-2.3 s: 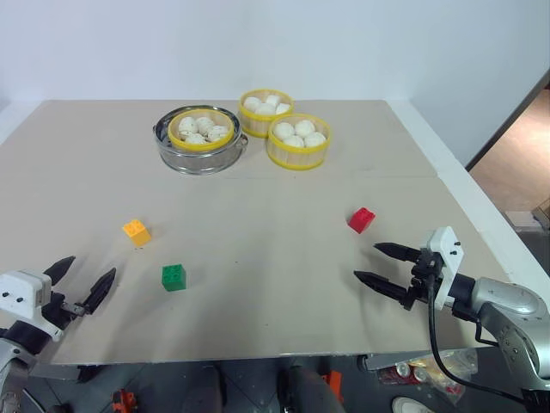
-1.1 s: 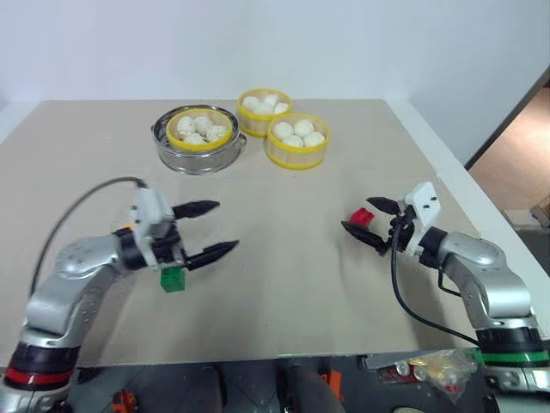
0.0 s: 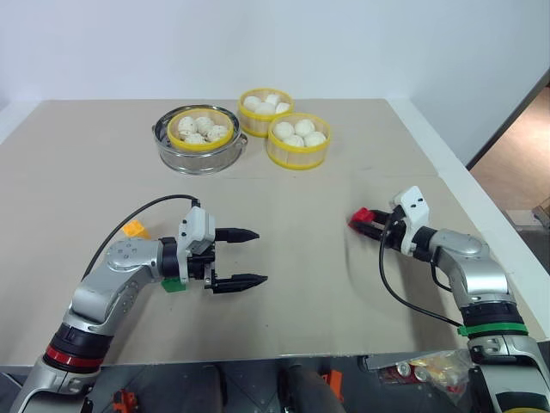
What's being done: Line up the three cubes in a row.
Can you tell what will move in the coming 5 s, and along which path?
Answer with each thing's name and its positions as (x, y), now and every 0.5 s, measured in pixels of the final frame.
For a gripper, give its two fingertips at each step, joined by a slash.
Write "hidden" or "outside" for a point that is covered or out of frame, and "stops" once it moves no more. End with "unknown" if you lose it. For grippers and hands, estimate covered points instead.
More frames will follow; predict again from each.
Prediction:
red cube: (362, 219) (313, 230) (289, 241) stops
green cube: (174, 278) (174, 278) (174, 278) (174, 278) (174, 278) (174, 278) (174, 278) (176, 276) (184, 273) (206, 265) (229, 259)
left gripper: (260, 236)/(268, 277) (238, 236)/(249, 274) (226, 238)/(239, 276) (227, 237)/(241, 275) (195, 217)/(222, 246) (176, 231)/(209, 251) (162, 255)/(199, 266) (163, 267)/(196, 275) (173, 267)/(196, 275) (200, 257)/(215, 270) (224, 249)/(236, 264)
right gripper: (364, 211)/(349, 224) (312, 218)/(306, 236) (286, 229)/(285, 248) (281, 233)/(284, 261) (280, 216)/(282, 254) (279, 212)/(280, 253) (277, 213)/(278, 256) (274, 214)/(275, 258) (273, 212)/(273, 256) (276, 209)/(275, 250) (286, 207)/(282, 246)

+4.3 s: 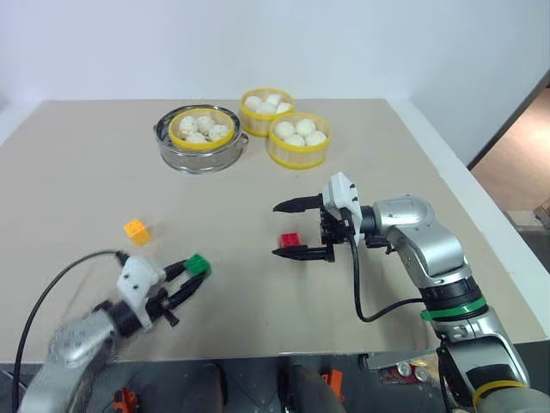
green cube: (197, 268) (220, 261) (243, 255) (253, 251) (252, 250) stops
left gripper: (190, 261)/(207, 272) (215, 252)/(228, 267) (239, 244)/(248, 261) (250, 237)/(256, 260) (247, 230)/(253, 264) (235, 235)/(240, 272) (244, 231)/(255, 264) (244, 231)/(259, 260) (239, 231)/(254, 260) (246, 231)/(263, 257) (247, 242)/(260, 255)
right gripper: (272, 210)/(272, 251) (282, 208)/(279, 247) (292, 206)/(287, 243) (295, 206)/(289, 243) (295, 207)/(290, 244) (296, 207)/(290, 244) (295, 207)/(291, 244) (296, 207)/(292, 244) (297, 207)/(292, 244) (298, 210)/(294, 247) (299, 212)/(295, 249)

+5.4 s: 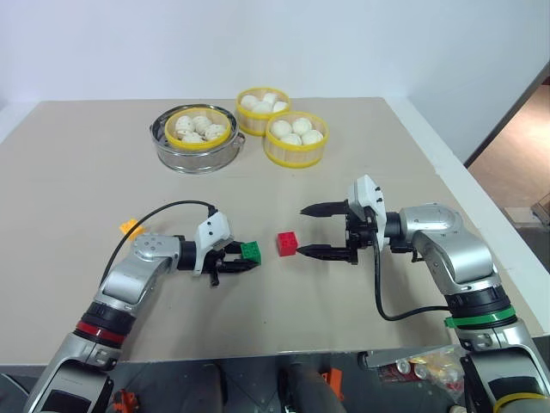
yellow cube: (136, 232) (136, 232) (136, 232) (136, 232) (136, 232) (136, 232) (136, 232) (132, 233) (180, 252) (199, 256) (202, 256)
left gripper: (247, 246)/(259, 263) (244, 240)/(255, 257) (244, 240)/(255, 257) (244, 229)/(254, 265) (227, 190)/(242, 224) (135, 185)/(158, 209) (135, 213)/(155, 235) (146, 224)/(157, 236) (201, 248)/(204, 263) (221, 253)/(222, 269) (223, 252)/(224, 269)

